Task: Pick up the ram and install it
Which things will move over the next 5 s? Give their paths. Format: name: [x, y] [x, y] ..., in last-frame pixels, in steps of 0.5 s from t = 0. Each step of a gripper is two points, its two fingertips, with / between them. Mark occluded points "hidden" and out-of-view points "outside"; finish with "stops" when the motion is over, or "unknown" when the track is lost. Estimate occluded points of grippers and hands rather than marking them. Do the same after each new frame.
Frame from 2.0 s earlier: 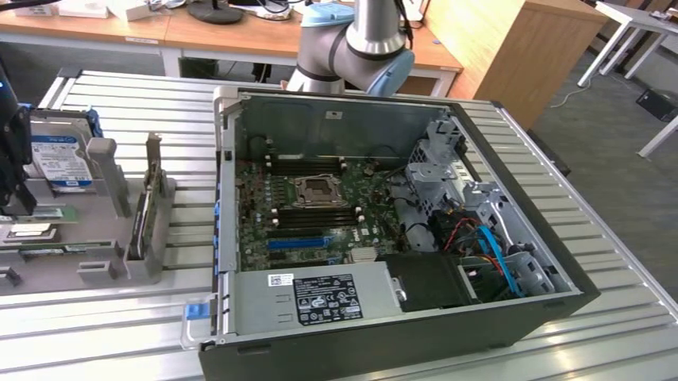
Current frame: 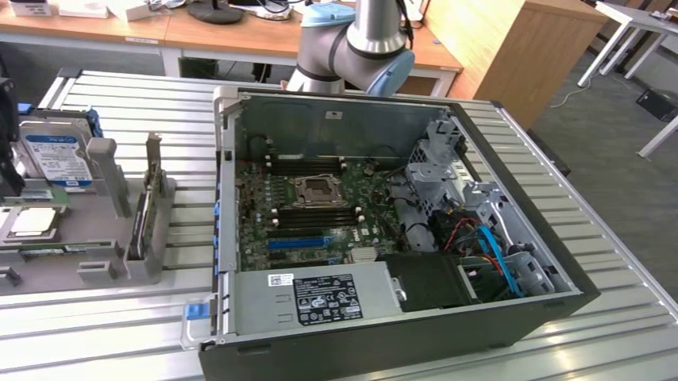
green RAM stick: [15, 197] [13, 188] [11, 180] [10, 174] [8, 168] [7, 162] [6, 157] stops
black robot gripper: [11, 196]/[14, 190] [7, 187]/[10, 182] [3, 178]/[6, 174] [0, 171]/[3, 166] outside outside outside outside outside outside outside

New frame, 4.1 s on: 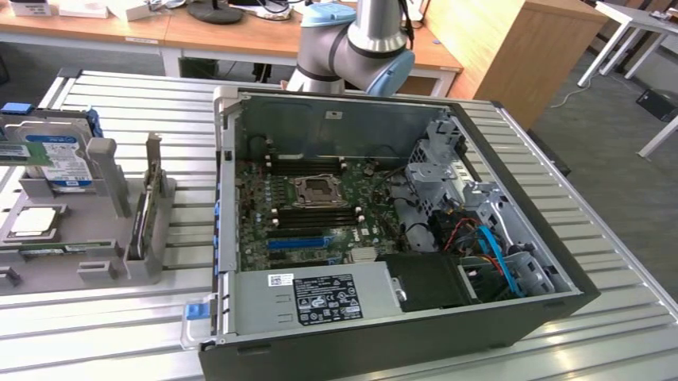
green RAM stick: [5, 153] [6, 153] [7, 152] [7, 152] [12, 151] [20, 151] [28, 151] [36, 150] [45, 150] [60, 151] [75, 151]
black robot gripper: outside outside outside outside outside outside outside outside [59, 149]/[63, 144] [78, 150]/[81, 144] [96, 150]/[100, 145]

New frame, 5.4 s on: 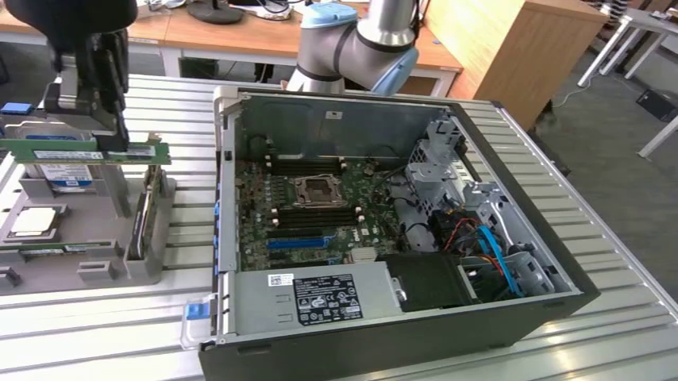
green RAM stick: [87, 151] [108, 152] [129, 152] [150, 153] [171, 153] [189, 154] [207, 154] [225, 154] [243, 155] [261, 156] [273, 156]
black robot gripper: [111, 150]/[114, 145] [132, 151]/[135, 146] [152, 151]/[155, 146] [173, 152]/[175, 147] [193, 152]/[195, 147] [212, 153]/[214, 147] [230, 153]/[232, 148] [248, 153]/[249, 148] [266, 154]/[267, 148] [284, 155]/[285, 149] [298, 155]/[299, 149]

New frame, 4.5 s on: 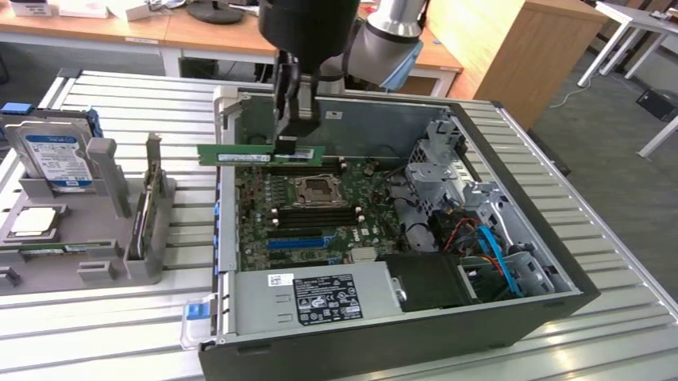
green RAM stick: [261, 156] [273, 156] [287, 156] [303, 156] [320, 157] [332, 157] [342, 157] [346, 157] [347, 155] [345, 153] [344, 148]
black robot gripper: [284, 155]/[285, 149] [298, 155]/[299, 149] [312, 155]/[313, 149] [328, 155]/[328, 150] [344, 156]/[344, 150] [356, 156]/[356, 150] [366, 156]/[365, 150] [370, 156]/[369, 150] [371, 154]/[370, 149] [369, 151]/[368, 146] [367, 147]/[366, 142]

